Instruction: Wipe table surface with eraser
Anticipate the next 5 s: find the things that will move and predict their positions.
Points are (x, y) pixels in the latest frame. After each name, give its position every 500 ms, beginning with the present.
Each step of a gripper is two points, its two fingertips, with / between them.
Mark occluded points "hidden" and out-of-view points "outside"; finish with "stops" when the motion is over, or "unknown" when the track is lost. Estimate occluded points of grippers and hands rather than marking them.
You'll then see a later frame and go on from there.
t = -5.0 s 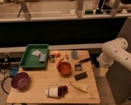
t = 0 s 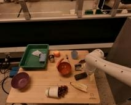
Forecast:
robot's right gripper: (90, 81)/(80, 70) (90, 82)/(79, 71) (89, 82)/(78, 72) (89, 83)/(78, 73) (89, 83)/(78, 74) (89, 83)/(77, 74) (89, 84)/(77, 75) (88, 84)/(78, 74) (85, 83)/(78, 74) (82, 79)/(80, 77) (81, 78)/(81, 77)

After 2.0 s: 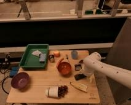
robot's right gripper: (89, 83)/(78, 74) (89, 83)/(77, 74) (89, 84)/(77, 75) (88, 84)/(78, 74) (85, 83)/(78, 74) (82, 79)/(80, 77) (81, 78)/(81, 77) (82, 78)/(81, 77) stops

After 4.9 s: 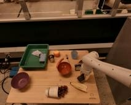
black eraser: (82, 77) (81, 77) (79, 76) (77, 77) (78, 79) (81, 80) (83, 78) (81, 76) (79, 77) (77, 79) (78, 81)
banana: (80, 87) (80, 87) (80, 87) (80, 87) (81, 88) (84, 90) (85, 91) (85, 91) (85, 91) (86, 92) (87, 93)
robot's right gripper: (82, 77)/(82, 77) (82, 77)/(82, 77) (80, 77)/(79, 76) (76, 76)/(76, 76) (78, 80)/(77, 79) (83, 81)/(82, 81) (85, 80)/(84, 79) (81, 76)/(80, 76) (79, 77)/(78, 76) (75, 79)/(75, 78) (76, 81)/(76, 80)

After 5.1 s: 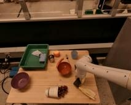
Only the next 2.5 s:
black eraser: (79, 82) (84, 80) (81, 76) (80, 79) (79, 81) (78, 83)
banana: (88, 93) (91, 95) stops
robot's right gripper: (78, 81)/(77, 80) (84, 80)/(83, 79) (81, 76)/(80, 75) (77, 75)/(76, 75) (75, 80)/(74, 79) (78, 83)/(78, 83)

